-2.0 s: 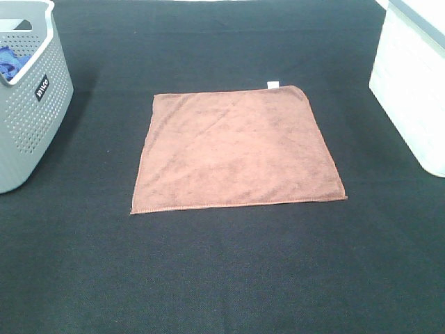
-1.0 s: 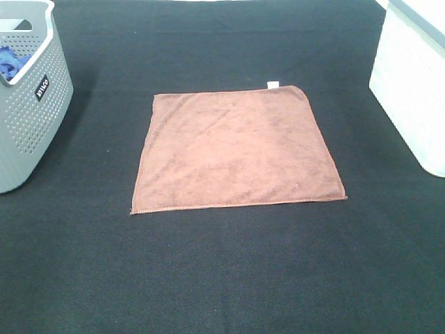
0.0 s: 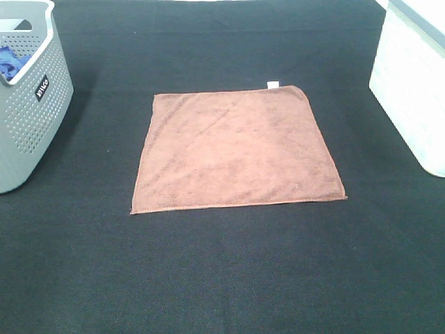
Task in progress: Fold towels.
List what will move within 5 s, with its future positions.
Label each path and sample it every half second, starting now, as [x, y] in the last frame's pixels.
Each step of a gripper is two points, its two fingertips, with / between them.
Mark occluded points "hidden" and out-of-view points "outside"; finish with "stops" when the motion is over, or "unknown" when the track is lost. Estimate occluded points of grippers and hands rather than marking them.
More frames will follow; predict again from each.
left gripper: outside outside outside outside outside outside [72, 172]/[43, 194] [112, 172]/[85, 196] [148, 173]/[122, 196] [152, 173]/[126, 192] [178, 174]/[153, 186]
right gripper: outside outside outside outside outside outside [355, 166]/[406, 178] [335, 164]/[378, 177] [317, 164]/[354, 176] [312, 169]/[348, 180] [297, 165]/[331, 174]

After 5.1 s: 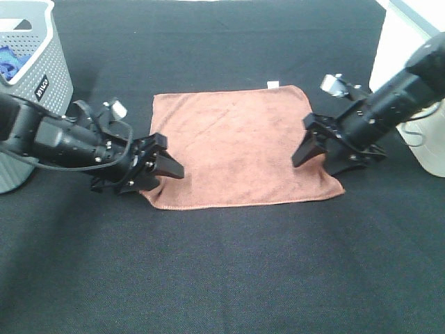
orange towel: [237, 149] [235, 160] [232, 173] [228, 182] [224, 154] [226, 141] [225, 144] [225, 144] [225, 144] [225, 145] [199, 138]
left gripper: [183, 174]/[158, 186] [167, 194]/[150, 201] [148, 216]/[136, 221] [130, 231]/[123, 234] [136, 156]/[128, 159] [152, 128]/[145, 132] [159, 125]/[142, 131] [161, 130]/[125, 137] [159, 137]/[127, 147] [155, 145]/[142, 149] [132, 114]/[123, 117]
right gripper: [295, 164]/[328, 173] [302, 182]/[326, 187] [315, 201]/[331, 204] [327, 214]/[335, 215] [314, 137]/[321, 137] [301, 111]/[307, 112] [288, 121]/[309, 127] [291, 128]/[328, 141] [294, 135]/[333, 147] stops

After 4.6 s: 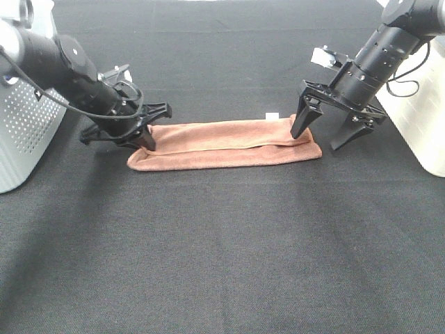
orange towel: [225, 145] [193, 136] [193, 135] [220, 141] [225, 143] [225, 143] [229, 143] [232, 143] stops
left gripper: [154, 147]/[146, 149] [126, 106]/[118, 109] [155, 97]/[146, 100] [230, 113]/[219, 117] [253, 80]/[221, 101] [202, 42]/[170, 60] [192, 44]/[161, 61] [185, 48]/[154, 65] [179, 54]/[149, 69] [173, 56]/[142, 67] [135, 40]/[96, 38]
right gripper: [294, 136]/[334, 148] [294, 136]/[333, 148] [292, 135]/[331, 148] [288, 132]/[327, 146] [281, 120]/[316, 139] [214, 100]/[248, 120] [222, 109]/[257, 124] [236, 121]/[271, 130] [251, 130]/[288, 135] [273, 127]/[311, 130] [300, 98]/[344, 98]

